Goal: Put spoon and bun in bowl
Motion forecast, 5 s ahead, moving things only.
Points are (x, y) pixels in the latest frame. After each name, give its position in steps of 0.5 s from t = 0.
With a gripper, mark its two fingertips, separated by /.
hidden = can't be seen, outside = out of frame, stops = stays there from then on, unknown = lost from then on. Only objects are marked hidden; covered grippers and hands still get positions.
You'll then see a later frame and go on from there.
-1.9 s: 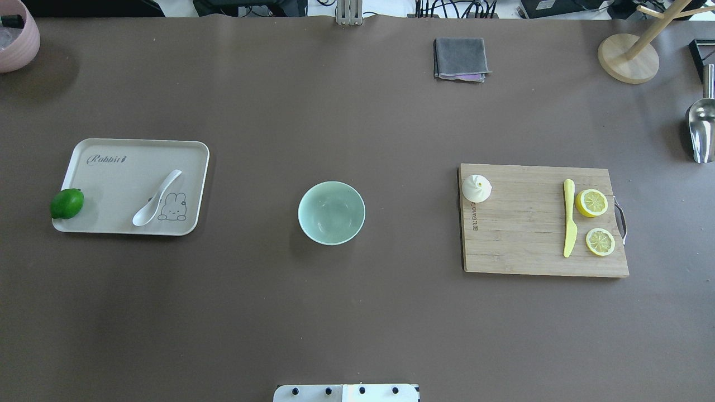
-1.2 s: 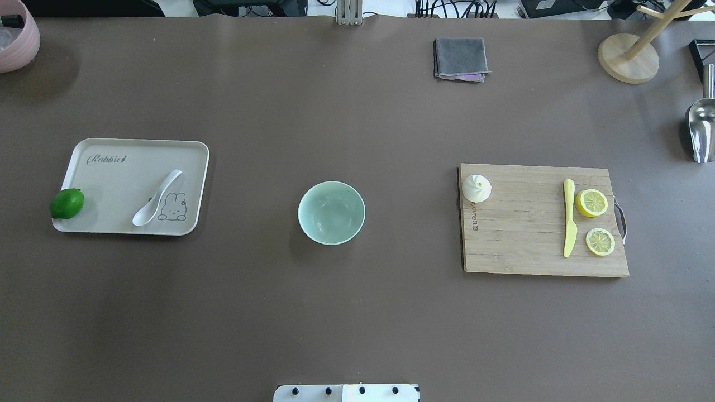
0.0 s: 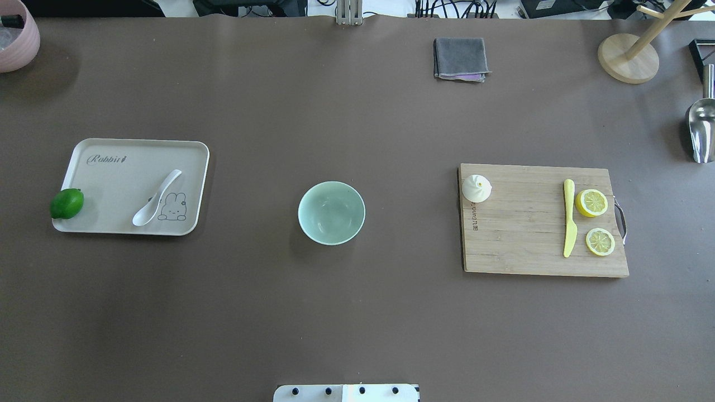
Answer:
robot's left gripper: outside outside outside outside (20, 108)/(58, 121) (100, 144)/(131, 163) (137, 158)/(166, 177) (147, 167)/(177, 186) (152, 172)/(179, 190) (162, 179)/(176, 189) (165, 184)/(175, 190)
robot's right gripper: outside outside outside outside outside (703, 141)/outside (679, 146)/(714, 138) (672, 149)/(706, 140) (668, 151)/(702, 143) (660, 157)/(692, 147) (644, 160)/(676, 150)

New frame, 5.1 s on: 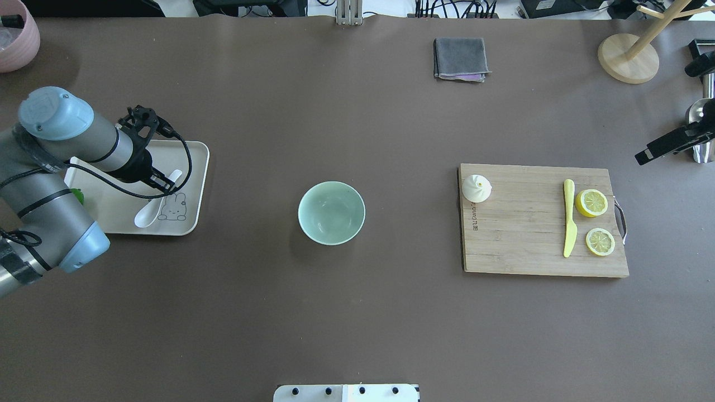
white ceramic spoon: (156, 201) (149, 180) (138, 144) (154, 128) (192, 127) (231, 142) (277, 157) (323, 182) (333, 201) (338, 205) (338, 204)
white steamed bun: (477, 188) (477, 188) (477, 188) (476, 188) (475, 189) (474, 188) (471, 173) (463, 158) (459, 155) (456, 153) (422, 156)
robot's left gripper: (166, 185)/(175, 191) (162, 169)/(167, 172) (151, 125)/(157, 127) (154, 106)/(160, 108) (200, 110)/(207, 111) (239, 126)/(246, 127) (281, 138)/(289, 138) (326, 161)/(333, 161) (337, 182)/(343, 183) (336, 184)/(347, 185) (279, 139)/(317, 146)
robot's right gripper: (639, 160)/(670, 149) (601, 159)/(634, 150) (502, 167)/(541, 163) (456, 180)/(495, 175) (455, 184)/(488, 181) (468, 185)/(482, 183) (472, 167)/(480, 167) (463, 152)/(467, 152) (458, 147)/(462, 148) (456, 146)/(460, 147) (422, 149)/(427, 150)

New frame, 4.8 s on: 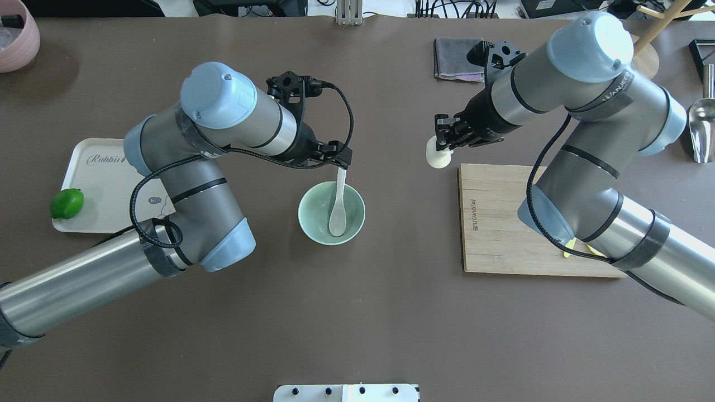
white steamed bun: (439, 153) (385, 164) (339, 183) (330, 196) (322, 206) stops
robot's left gripper: (308, 161)/(342, 164) (201, 89)/(241, 100) (142, 65)/(185, 76) (63, 66)/(109, 78) outside/(41, 88) outside outside outside outside outside outside
robot's right gripper: (438, 147)/(442, 147) (387, 154)/(392, 155) (337, 177)/(342, 178) (325, 192)/(330, 193) (323, 193)/(341, 193) (401, 152)/(444, 151) (540, 103)/(583, 107) (707, 107)/outside outside outside outside

